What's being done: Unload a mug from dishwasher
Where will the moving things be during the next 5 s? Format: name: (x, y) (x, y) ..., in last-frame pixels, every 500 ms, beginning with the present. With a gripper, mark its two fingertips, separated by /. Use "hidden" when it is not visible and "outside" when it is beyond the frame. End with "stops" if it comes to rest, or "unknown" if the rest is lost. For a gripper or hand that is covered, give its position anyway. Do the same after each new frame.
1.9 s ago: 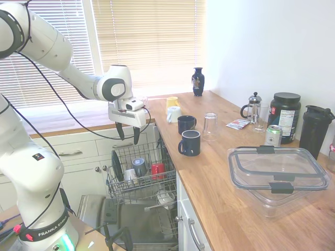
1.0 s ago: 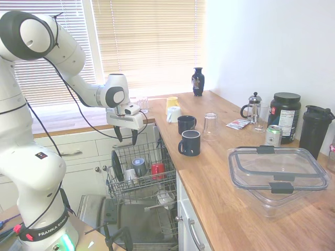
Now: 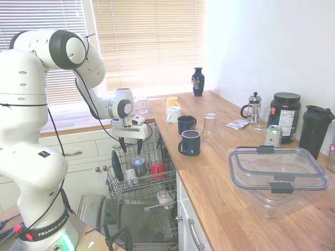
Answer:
gripper: (139, 153)/(126, 152) (140, 160)/(127, 159) (142, 163)/(129, 163) (141, 165)/(128, 165) (142, 170)/(129, 170) (145, 171)/(132, 172) (144, 172)/(131, 173) (143, 174)/(130, 174) (142, 174)/(132, 174) (139, 173)/(137, 173) (139, 171)/(138, 171)

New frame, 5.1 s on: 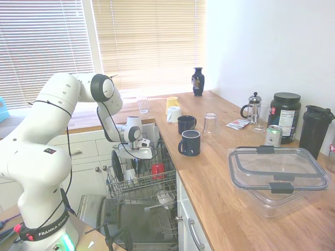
gray-blue mug: (140, 165) (142, 162) (140, 153) (142, 140) (145, 128) (149, 119) (156, 121) (162, 123) (168, 124) (173, 123) (173, 122)
gripper: (139, 171)/(138, 171) (140, 166)/(139, 166) (139, 158)/(138, 158) (140, 148)/(139, 148) (141, 133)/(140, 133) (147, 122)/(146, 122) (155, 124)/(154, 124) (161, 130)/(160, 130) (163, 130)/(163, 129) (170, 129)/(170, 129) (169, 128)/(168, 128)

